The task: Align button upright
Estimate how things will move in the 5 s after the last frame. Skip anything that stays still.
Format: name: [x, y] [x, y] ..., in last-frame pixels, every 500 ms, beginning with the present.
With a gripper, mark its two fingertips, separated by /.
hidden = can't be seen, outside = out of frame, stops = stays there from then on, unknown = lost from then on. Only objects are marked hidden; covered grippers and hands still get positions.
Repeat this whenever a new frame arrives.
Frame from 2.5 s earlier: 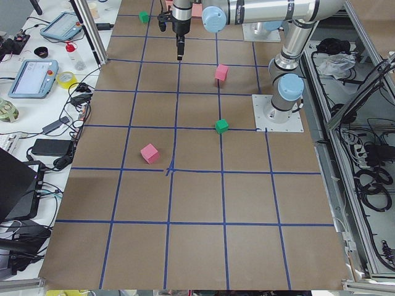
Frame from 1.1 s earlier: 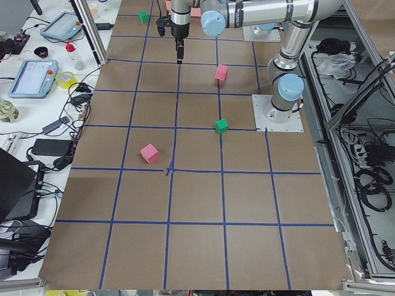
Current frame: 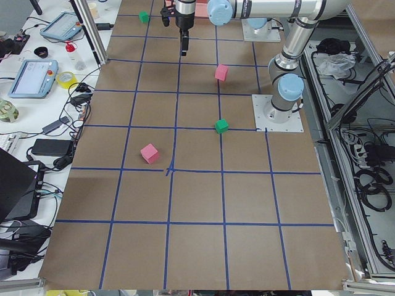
robot's left gripper: [184, 57]/[183, 44] [185, 54]/[183, 42] [187, 50]/[185, 38] stops
robot's right gripper: outside outside outside outside outside outside outside [187, 2]/outside [187, 3]/outside [188, 4]/outside [190, 6]/outside

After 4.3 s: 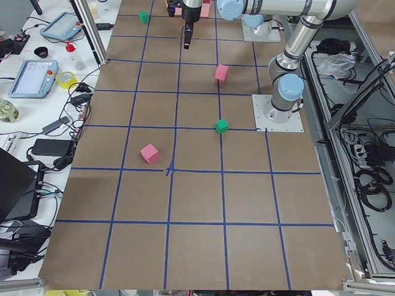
yellow-capped push button: hidden hidden hidden hidden hidden hidden hidden hidden hidden [171, 23] [173, 43]
robot's right gripper: [187, 3]/outside [189, 5]/outside [190, 6]/outside [190, 6]/[190, 0] [190, 5]/[190, 2] [189, 3]/outside outside outside outside [166, 22]/[167, 19] [168, 44]/[169, 40]

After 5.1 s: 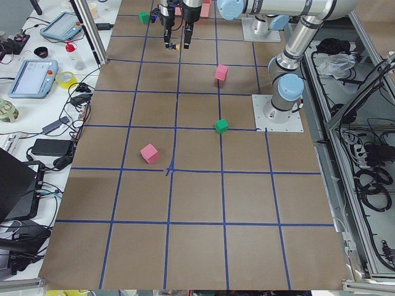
yellow-capped push button: [173, 46] [175, 52] [177, 57] [179, 62] stops
robot's left gripper: [186, 49]/[188, 37] [186, 49]/[188, 37] [186, 49]/[188, 37] [186, 49]/[188, 37] [186, 49]/[188, 37] [186, 49]/[188, 37] [184, 49]/[186, 36] [177, 47]/[178, 34] [181, 53]/[181, 41] [186, 59]/[186, 47] [192, 60]/[192, 48]
robot's right gripper: [168, 47]/[169, 43] [170, 57]/[171, 54] [172, 61]/[173, 57] [173, 62]/[174, 58] [175, 63]/[176, 59] [174, 60]/[175, 53] [177, 40]/[177, 32] [189, 4]/outside outside outside outside

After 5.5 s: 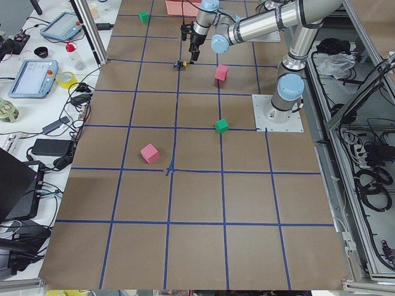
robot's left gripper: [191, 64]/[190, 53] [189, 66]/[188, 55] [189, 67]/[186, 55] [183, 66]/[181, 55] [183, 68]/[183, 60] [184, 69]/[184, 64] [181, 66]/[181, 62] [179, 61]/[178, 56] [188, 52]/[184, 48] [185, 51]/[180, 49] [184, 54]/[179, 52]

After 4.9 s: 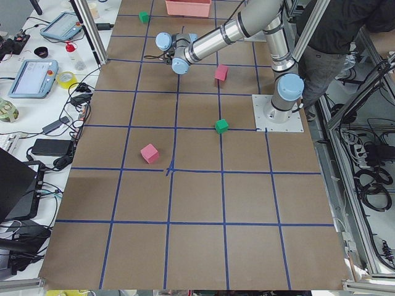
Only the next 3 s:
robot's left gripper: [184, 54]/[178, 52] [185, 54]/[178, 52] [182, 50]/[170, 44] [186, 32]/[174, 21] [193, 28]/[190, 15] [187, 36]/[191, 25] [182, 45]/[187, 34]

